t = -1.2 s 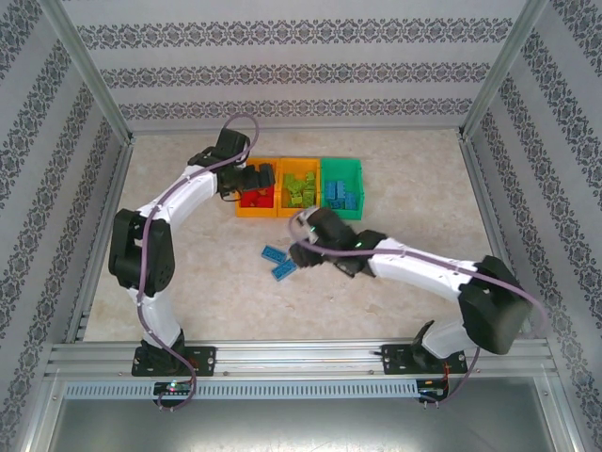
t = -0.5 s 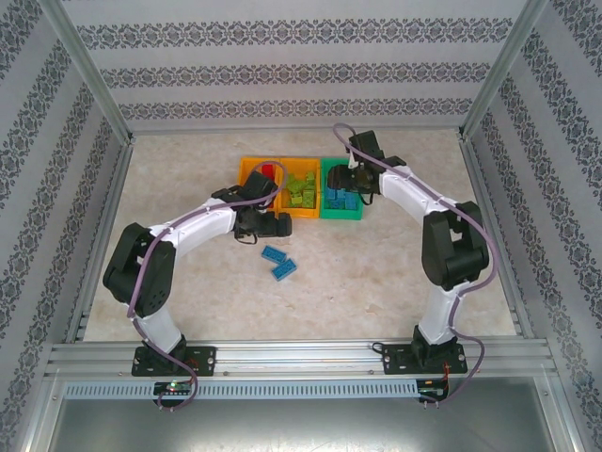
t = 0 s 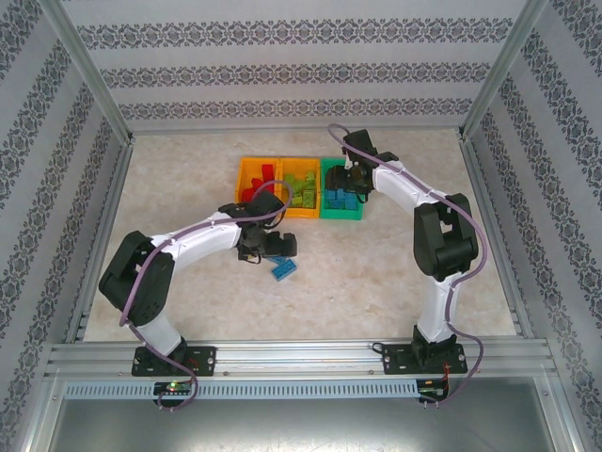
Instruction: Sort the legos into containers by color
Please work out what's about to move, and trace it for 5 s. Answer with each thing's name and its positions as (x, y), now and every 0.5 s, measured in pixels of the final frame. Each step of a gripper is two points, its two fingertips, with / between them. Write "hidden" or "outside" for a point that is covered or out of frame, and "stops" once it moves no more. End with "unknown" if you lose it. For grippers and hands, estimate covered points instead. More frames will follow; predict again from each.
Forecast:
blue lego brick: (274, 254) (274, 254) (276, 254) (277, 254) hidden hidden hidden hidden (342, 178) stops
robot's left gripper: (257, 254)/(289, 253) (259, 260)/(289, 255) (262, 258)/(287, 252) (273, 253)/(285, 250) (283, 235)/(292, 234) (326, 175)/(335, 175) (328, 171)/(336, 170) (334, 170)/(342, 169) (325, 168)/(351, 164) (287, 170)/(314, 165) (229, 193)/(257, 183)
robot's right gripper: (333, 184)/(351, 186) (331, 184)/(353, 187) (331, 186)/(356, 189) (342, 181)/(367, 185) (354, 198)/(381, 202) (361, 232)/(389, 235) (366, 236)/(395, 240) (368, 238)/(397, 243) (341, 253)/(371, 250) (287, 272)/(315, 257) (269, 283)/(296, 266)

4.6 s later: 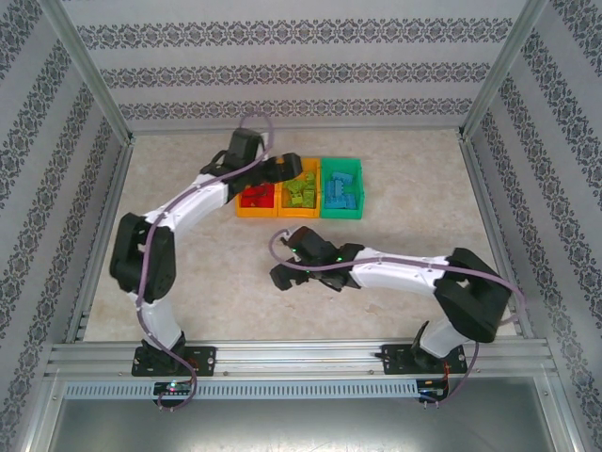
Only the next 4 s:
robot's left gripper: (273, 174)/(300, 167) (227, 194)/(255, 184) (221, 204)/(250, 194) (218, 207)/(247, 197) (214, 208)/(244, 199) (212, 211)/(242, 201) (205, 212)/(236, 203) (175, 221)/(209, 214) (168, 216)/(202, 213)
robot's right gripper: (279, 273)/(306, 258) (270, 283)/(296, 266) (272, 281)/(293, 267) (282, 251)/(300, 240) (327, 176)/(346, 177) (323, 181)/(350, 185) (356, 180)/(390, 180) (407, 208)/(440, 214) (395, 205)/(428, 208)

